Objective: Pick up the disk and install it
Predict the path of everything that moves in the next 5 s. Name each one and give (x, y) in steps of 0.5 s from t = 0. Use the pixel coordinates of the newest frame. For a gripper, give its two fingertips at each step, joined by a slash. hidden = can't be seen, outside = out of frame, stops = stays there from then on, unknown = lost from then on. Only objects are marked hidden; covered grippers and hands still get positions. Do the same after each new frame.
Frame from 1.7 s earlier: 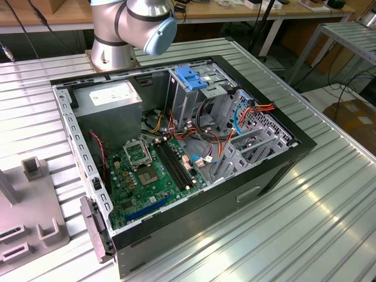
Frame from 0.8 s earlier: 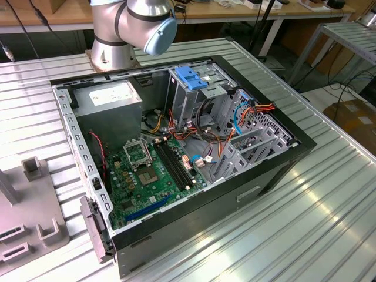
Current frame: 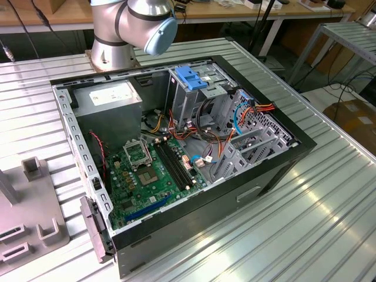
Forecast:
hard disk in blue caddy: hidden hidden hidden (3, 80) (8, 59) (12, 49) (14, 46) (18, 43) (22, 40) (27, 37) (35, 35)
gripper: outside outside outside outside outside outside outside outside outside outside (8, 19)/(12, 30)

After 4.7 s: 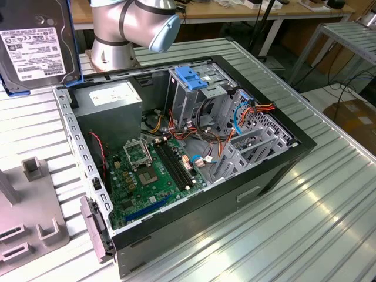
hard disk in blue caddy: (28, 35) (39, 34) (50, 34) (61, 33) (71, 32) (82, 32) (94, 31) (105, 31) (118, 31) (128, 31) (132, 31)
gripper: outside/(1, 31) (13, 19)/(17, 30) (26, 18)/(30, 28) (40, 17)/(45, 27) (51, 16)/(56, 26) (63, 16)/(69, 26) (71, 18)/(77, 28) (81, 18)/(88, 28) (99, 17)/(106, 26) (109, 17)/(116, 26) (113, 17)/(120, 26)

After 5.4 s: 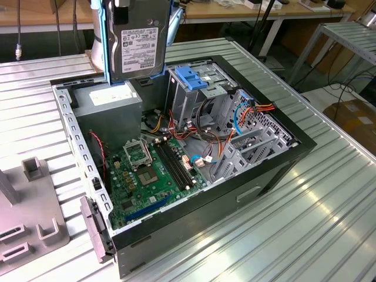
hard disk in blue caddy: (135, 32) (136, 32) (136, 32) (137, 33) (138, 33) (138, 34) (139, 34) (139, 35) (140, 35) (141, 36) (144, 36)
gripper: (116, 18)/(123, 27) (117, 18)/(124, 27) (117, 18)/(125, 27) (118, 19)/(125, 28) (118, 19)/(126, 28) (119, 20)/(126, 29) (119, 20)/(127, 29) (120, 21)/(127, 30) (120, 22)/(128, 31) (121, 22)/(129, 31) (123, 22)/(131, 31)

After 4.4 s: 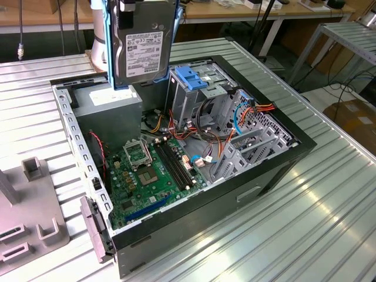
hard disk in blue caddy: (141, 36) (143, 36) (145, 36) (147, 36) (148, 36) (150, 37) (151, 37) (152, 38) (154, 40) (156, 40) (158, 41)
gripper: (121, 22)/(129, 31) (123, 22)/(130, 31) (125, 22)/(133, 31) (127, 22)/(135, 31) (129, 22)/(137, 31) (130, 22)/(138, 31) (131, 23)/(139, 32) (132, 23)/(140, 32) (134, 24)/(142, 33) (136, 26)/(144, 35) (138, 26)/(146, 35)

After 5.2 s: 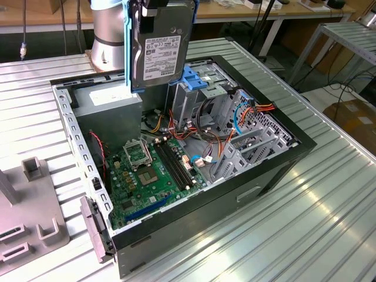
hard disk in blue caddy: (159, 41) (161, 41) (161, 41) (162, 42) (163, 43) (164, 45) (165, 46) (166, 48) (167, 49) (168, 50) (169, 52)
gripper: (140, 26)/(148, 35) (142, 26)/(149, 35) (142, 26)/(150, 35) (142, 26)/(150, 35) (143, 27)/(152, 37) (145, 29)/(153, 38) (146, 30)/(154, 39) (147, 31)/(155, 41) (148, 33)/(157, 42) (149, 34)/(158, 44) (150, 35)/(159, 45)

